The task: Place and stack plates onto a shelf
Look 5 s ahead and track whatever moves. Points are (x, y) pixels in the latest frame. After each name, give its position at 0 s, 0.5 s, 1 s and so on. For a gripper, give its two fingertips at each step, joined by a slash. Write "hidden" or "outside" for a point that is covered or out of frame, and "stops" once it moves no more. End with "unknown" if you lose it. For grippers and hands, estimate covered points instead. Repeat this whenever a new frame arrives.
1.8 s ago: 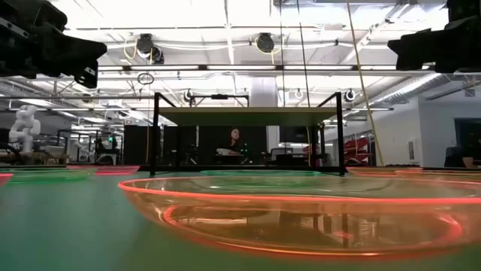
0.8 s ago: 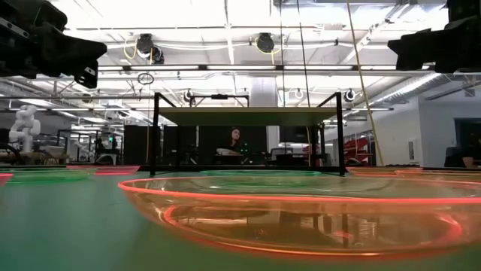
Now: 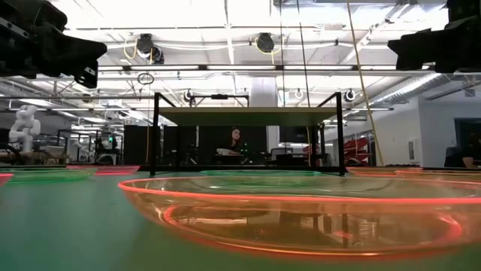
robot's right gripper: (405, 50)/(391, 53) (405, 50)/(391, 53) (405, 49)/(391, 52) (406, 21)/(392, 28) outside/(386, 4) (341, 40)/(336, 45) (333, 93)/(323, 101) (339, 99)/(330, 116) (349, 136)/(339, 158) (350, 162)/(342, 180) (339, 168)/(334, 183)

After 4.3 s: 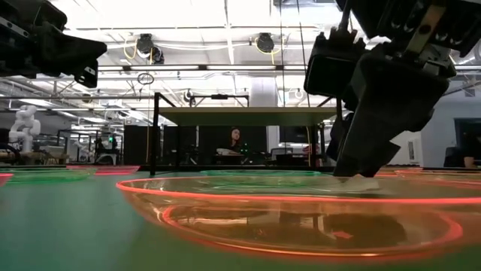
orange translucent plate: (309, 215) (309, 214) (310, 214) (303, 204) (269, 157) (234, 109) (209, 85) (205, 103) stops
robot's left gripper: (104, 47)/(103, 46) (104, 47)/(103, 46) (104, 47)/(103, 46) (104, 47)/(103, 46) (104, 47)/(103, 46) (104, 47)/(103, 46) (104, 47)/(103, 46) (104, 47)/(103, 46) (104, 47)/(103, 46) (104, 47)/(103, 46) outside
robot's right gripper: (354, 156)/(345, 176) (341, 171)/(335, 185) (348, 169)/(342, 182) (343, 195)/(339, 203) (314, 120)/(314, 120) (244, 41)/(244, 41) (229, 88)/(229, 88) (227, 102)/(232, 104) (238, 39)/(244, 45) (282, 4)/(280, 15) outside/(293, 10)

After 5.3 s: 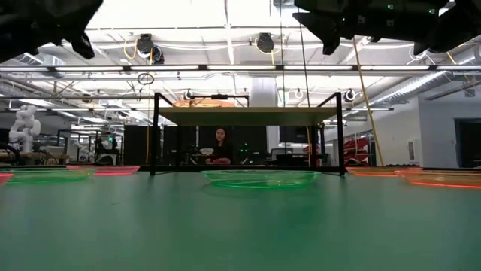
green translucent plate: (45, 175) (45, 175) (45, 175) (45, 175) (45, 175) (45, 175) (45, 175) (56, 168) (147, 95) (208, 64) (207, 82)
robot's left gripper: outside (125, 47)/(125, 45) (101, 90)/(101, 90) (61, 148)/(55, 148) (52, 158)/(46, 159) (56, 157)/(42, 159) (52, 179)/(37, 188) (44, 176)/(43, 176) (151, 59)/(151, 59) (198, 64)/(198, 64) (200, 82)/(200, 83)
robot's right gripper: (296, 2)/(293, 13) (296, 2)/(293, 13) (295, 10)/(292, 21) (295, 10)/(292, 21) (295, 11)/(292, 21) (295, 11)/(292, 22) (295, 12)/(292, 23) (295, 11)/(292, 23) (294, 14)/(292, 25) stops

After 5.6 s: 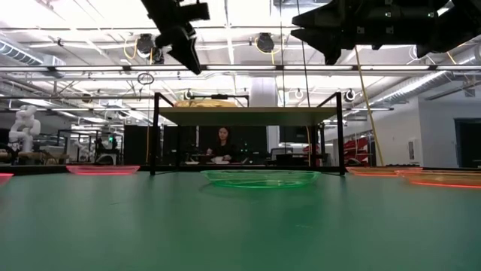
orange translucent plate: (383, 172) (383, 172) (383, 172) (384, 171) (385, 171) (389, 157) (352, 111) (281, 81) (236, 83) (210, 93) (205, 103)
robot's left gripper: (201, 71)/(200, 73) (177, 22)/(175, 18) (172, 11)/(170, 4) (171, 10)/(169, 3) (171, 12)/(169, 5) (172, 13)/(169, 5) (172, 11)/(169, 4) (172, 12)/(169, 5) (172, 15)/(171, 8) (172, 15)/(171, 9) (172, 19)/(170, 12)
robot's right gripper: (294, 20)/(292, 31) (313, 51)/(312, 59) (362, 124)/(365, 123) (376, 156)/(378, 150) (382, 164)/(385, 158) (382, 147)/(382, 147) (335, 76)/(335, 76) (266, 47)/(266, 47) (207, 71)/(207, 71) (200, 76)/(200, 76) (209, 48)/(214, 44)

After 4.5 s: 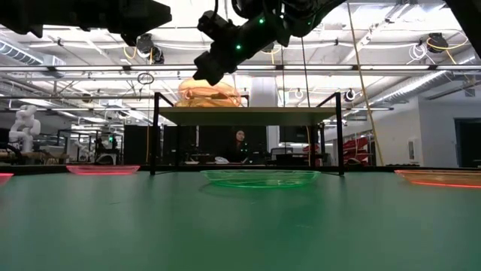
orange translucent plate: (210, 93) (205, 103) stops
green translucent plate: (260, 178) (260, 178) (260, 178) (260, 178) (260, 178) (260, 178) (260, 178) (257, 155) (252, 58) (231, 9) (212, 32)
robot's left gripper: (172, 15)/(171, 9) (172, 19)/(170, 12) (172, 16)/(169, 14) (213, 60)/(205, 68) (227, 118)/(213, 129) (225, 166)/(211, 176) (228, 178)/(217, 187) (228, 158)/(228, 158) (229, 41)/(229, 41) outside (196, 33)/(196, 33)
robot's right gripper: (200, 76)/(200, 76) (209, 48)/(214, 44) outside outside stops

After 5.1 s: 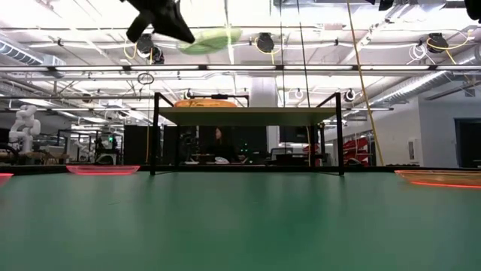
green translucent plate: (210, 41) (209, 70) (212, 89) (211, 96) (208, 99) stops
robot's left gripper: (195, 41)/(195, 41) (199, 69)/(198, 69) (199, 88)/(198, 88) (202, 96)/(200, 98) (197, 91)/(195, 93) (181, 11)/(180, 11) outside outside outside outside (164, 15)/(161, 11)
robot's right gripper: outside outside outside outside outside outside outside (315, 6)/(317, 11) (321, 72)/(320, 76) (364, 134)/(360, 134) (429, 132)/(422, 135)

